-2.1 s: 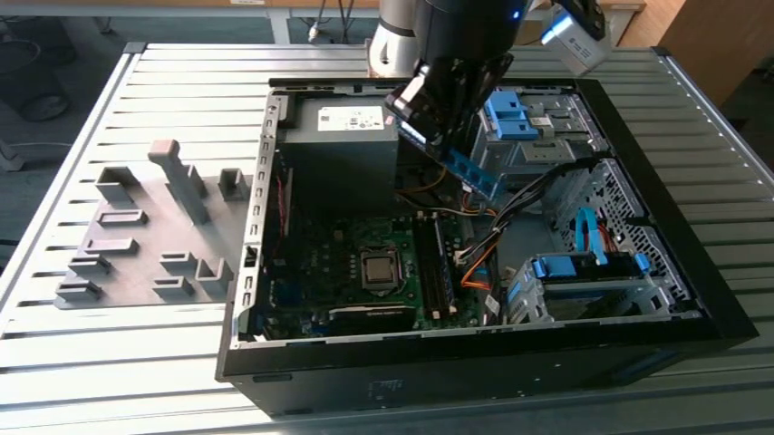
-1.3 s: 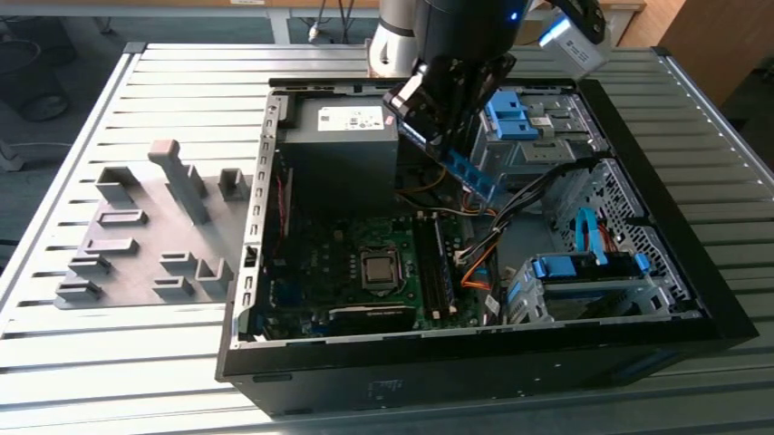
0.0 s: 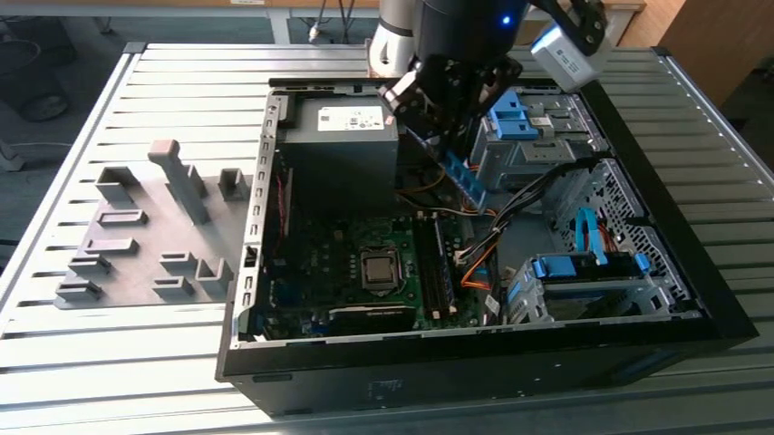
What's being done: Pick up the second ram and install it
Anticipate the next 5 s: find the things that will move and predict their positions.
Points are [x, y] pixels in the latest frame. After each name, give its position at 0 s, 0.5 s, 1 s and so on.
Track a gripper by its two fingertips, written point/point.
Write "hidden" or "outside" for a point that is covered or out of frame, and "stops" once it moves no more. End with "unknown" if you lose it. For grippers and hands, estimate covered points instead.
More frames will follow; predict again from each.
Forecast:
blue RAM stick: [449, 163] [449, 165] [449, 166] [449, 166] [449, 166] [448, 167] [449, 170] [450, 172] [452, 175] [452, 181] [451, 188]
gripper: [439, 157]/[436, 158] [439, 157]/[436, 158] [439, 157]/[436, 158] [439, 157]/[436, 158] [439, 157]/[436, 158] [439, 158]/[436, 159] [440, 159]/[436, 159] [440, 160]/[437, 161] [446, 162]/[442, 163] [446, 168]/[442, 168] [445, 173]/[441, 173]

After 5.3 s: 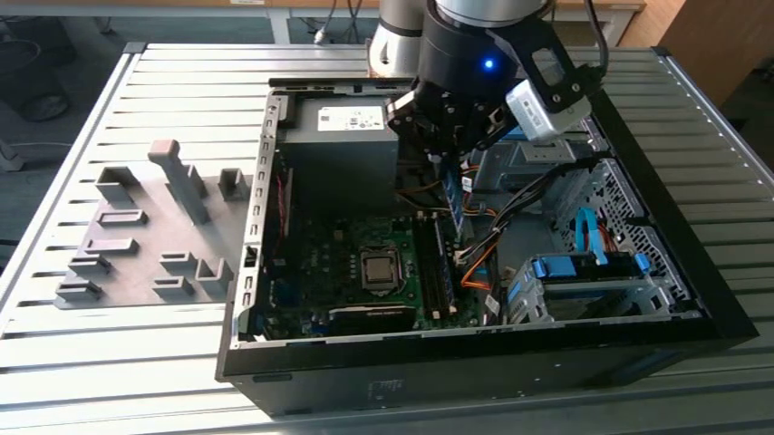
blue RAM stick: [450, 192] [449, 195] [447, 198] [445, 203] [443, 206] [442, 208] [442, 210] [442, 212] [442, 214] [441, 217] [441, 221]
gripper: [444, 175]/[441, 176] [443, 179]/[439, 179] [442, 180]/[439, 181] [441, 185]/[437, 185] [437, 187]/[434, 187] [437, 187]/[434, 187] [437, 187]/[434, 187] [437, 189]/[433, 189] [435, 194]/[432, 194] [437, 195]/[434, 195] [440, 198]/[436, 198]

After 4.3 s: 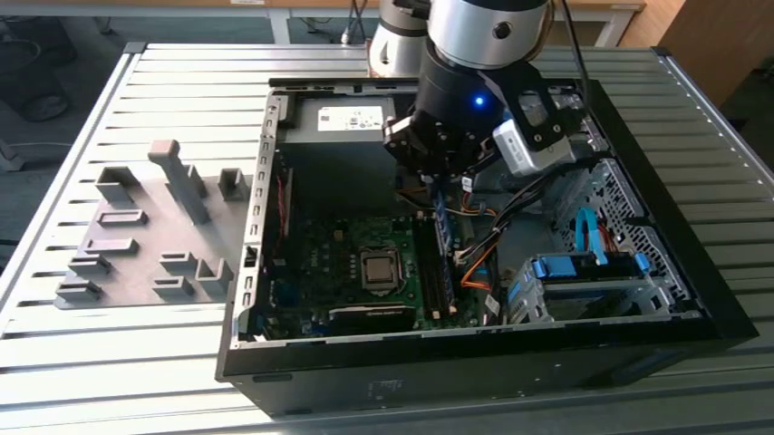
blue RAM stick: [441, 215] [441, 219] [441, 224] [441, 228] [441, 233] [441, 237] [440, 242] [440, 247] [439, 255] stops
gripper: [436, 195]/[432, 195] [440, 196]/[437, 196] [439, 201]/[436, 201] [438, 206]/[435, 206] [437, 211]/[434, 211] [437, 215]/[434, 215] [437, 220]/[434, 220] [436, 226]/[433, 226] [434, 235]/[431, 235] [433, 240]/[430, 240] [433, 241]/[430, 241]

